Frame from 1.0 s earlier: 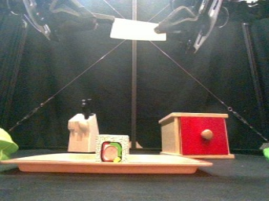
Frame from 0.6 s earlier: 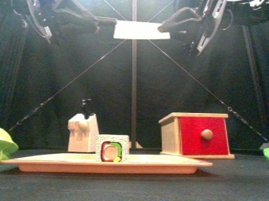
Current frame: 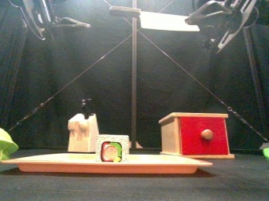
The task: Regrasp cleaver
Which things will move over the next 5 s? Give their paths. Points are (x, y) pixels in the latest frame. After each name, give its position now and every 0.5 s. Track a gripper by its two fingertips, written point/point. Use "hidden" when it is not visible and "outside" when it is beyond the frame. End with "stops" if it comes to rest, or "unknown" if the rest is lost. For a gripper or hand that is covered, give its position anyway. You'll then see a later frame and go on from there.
cleaver with black handle: (158, 20) (159, 21) (159, 21) (159, 21) (160, 22) (160, 23) (161, 23) (161, 23) (160, 24) stops
robot's left gripper: (86, 25)/outside (85, 31)/outside (80, 46)/(80, 8) (86, 47)/(87, 9) (102, 27)/outside (98, 35)/(95, 2) (79, 25)/outside (70, 18)/outside (72, 5)/outside (64, 25)/outside (67, 34)/(66, 17)
robot's right gripper: (195, 15)/(194, 17) (196, 16)/(195, 18) (196, 17)/(195, 19) (196, 17)/(195, 19) (196, 17)/(195, 20) (197, 19)/(196, 21) (197, 19)/(196, 21) (197, 19)/(196, 21) (197, 19)/(196, 21) (196, 20)/(195, 22) (195, 21)/(194, 24)

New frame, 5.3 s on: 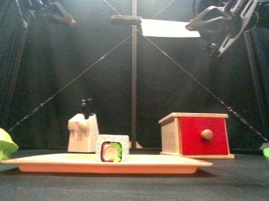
cleaver with black handle: (159, 26) (159, 28) (158, 28) (156, 27) (153, 29) (152, 30) (151, 33) (151, 36) (150, 38) (144, 51) (134, 71)
robot's left gripper: (70, 17)/outside (74, 24)/outside (73, 29)/outside (68, 26)/outside (67, 35)/outside (78, 44)/(71, 5) (100, 34)/outside (121, 39)/(116, 8) (121, 46)/(118, 17) (118, 42)/(117, 32) (106, 66)/(104, 61)
robot's right gripper: (195, 22)/(194, 24) (194, 22)/(193, 25) (194, 22)/(193, 25) (191, 22)/(190, 24) (189, 23)/(188, 25) (187, 24)/(186, 26) (186, 26)/(186, 29) (186, 28)/(185, 30) (185, 31)/(184, 33) (180, 34)/(179, 36) (161, 60)/(161, 62)

